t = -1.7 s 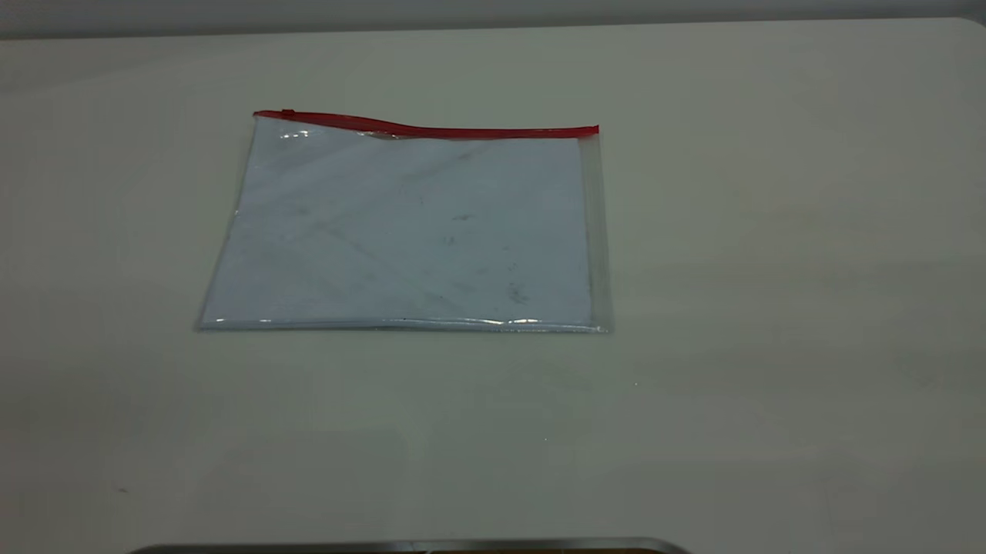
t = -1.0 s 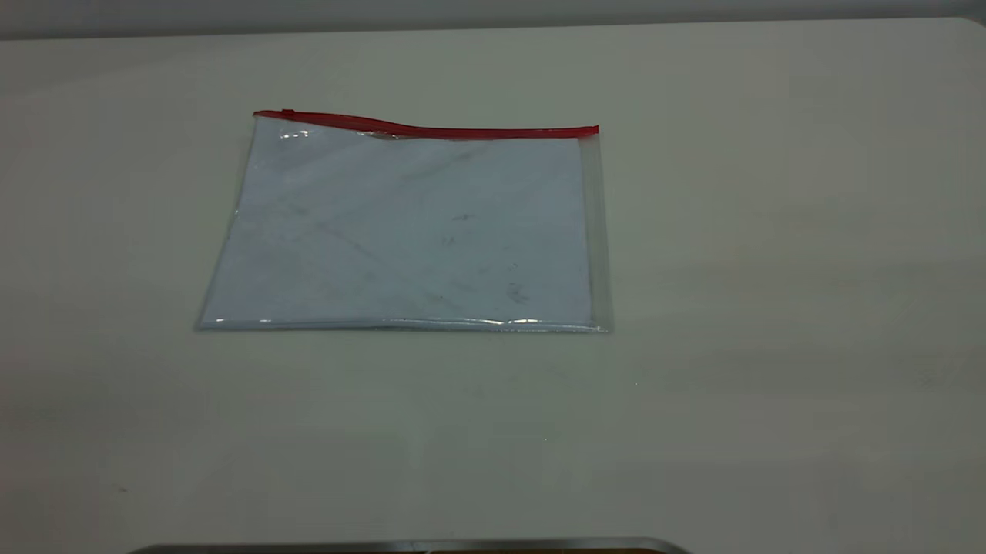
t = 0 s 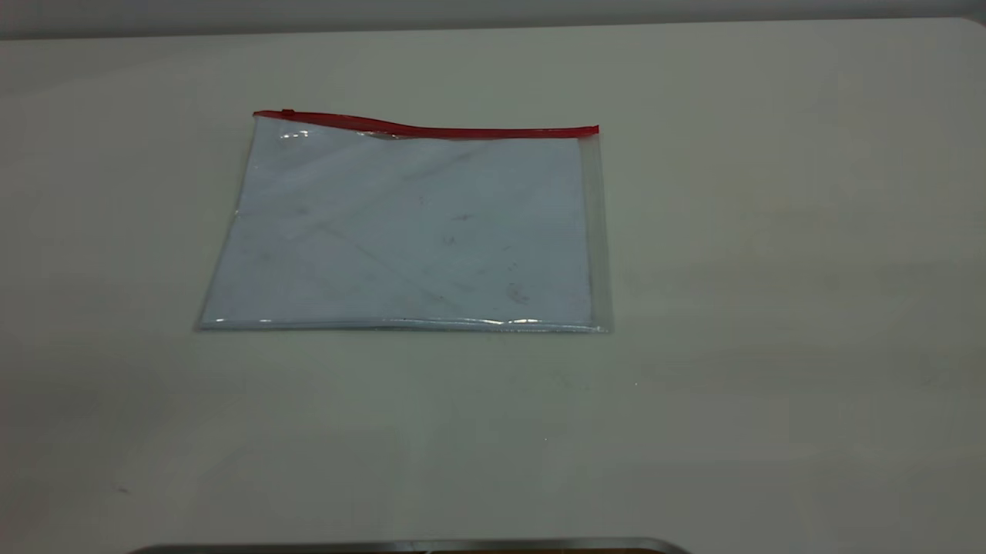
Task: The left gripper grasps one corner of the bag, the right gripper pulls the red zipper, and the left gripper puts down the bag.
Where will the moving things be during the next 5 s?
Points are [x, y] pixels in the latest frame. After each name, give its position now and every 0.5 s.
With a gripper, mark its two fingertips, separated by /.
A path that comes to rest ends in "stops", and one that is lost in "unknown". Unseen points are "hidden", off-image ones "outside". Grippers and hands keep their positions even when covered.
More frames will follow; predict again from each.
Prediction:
clear document bag with red zipper: [413, 228] [413, 228] [413, 228] [413, 228] [413, 228] [413, 228] [415, 233] [421, 246] [427, 259] [435, 269] [445, 275]
robot's left gripper: outside outside outside [36, 62]/[103, 56] [143, 109]/[195, 107] [232, 147]/[272, 146] [284, 144]/[310, 144] [319, 120]/[321, 120] [341, 121]/[341, 123] [342, 123]/[342, 125] [360, 129]/[360, 132]
robot's right gripper: outside outside outside outside [508, 26]/[555, 26] [505, 46]/[551, 46] [503, 45]/[550, 45] outside [388, 12]/[418, 13] [344, 62]/[374, 63] [343, 71]/[374, 73]

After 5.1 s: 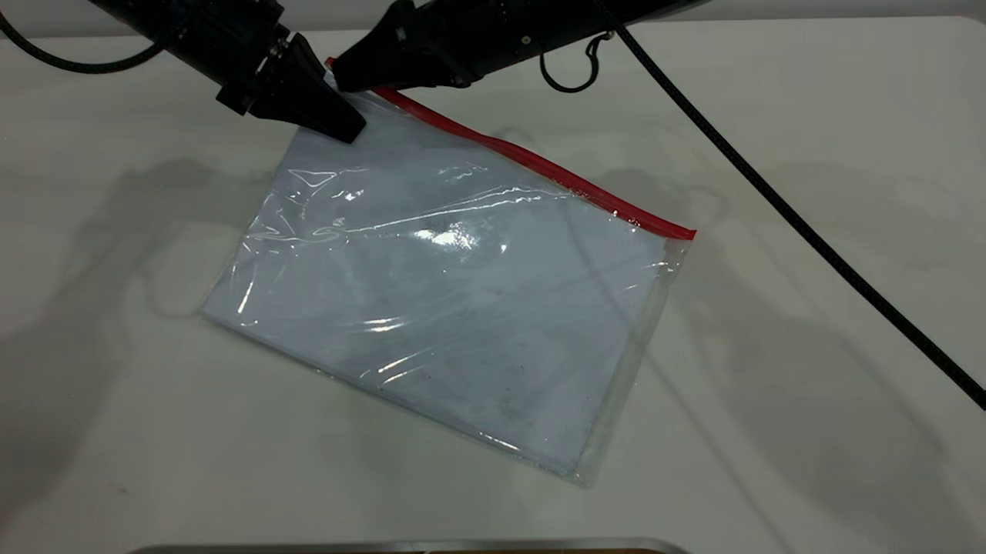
clear document bag with red zipper: [447, 277] [448, 277] [427, 252] [392, 224] [373, 197] [363, 169] [358, 151] [355, 144] [374, 178] [412, 233] [432, 255]
robot's left gripper: [361, 129]/[360, 132] [361, 130]/[361, 132] [350, 92]/[350, 94] [333, 45]/[332, 47] [320, 2]/[319, 3] outside outside outside [316, 13]/[317, 14] [365, 62]/[374, 57] outside
robot's right gripper: [338, 75]/[368, 76] [347, 81]/[356, 81] [360, 54]/[361, 55] [382, 48]/[384, 48] [446, 69]/[447, 69] [550, 169]/[551, 168] [603, 195]/[604, 194] [571, 116]/[584, 109] outside outside outside

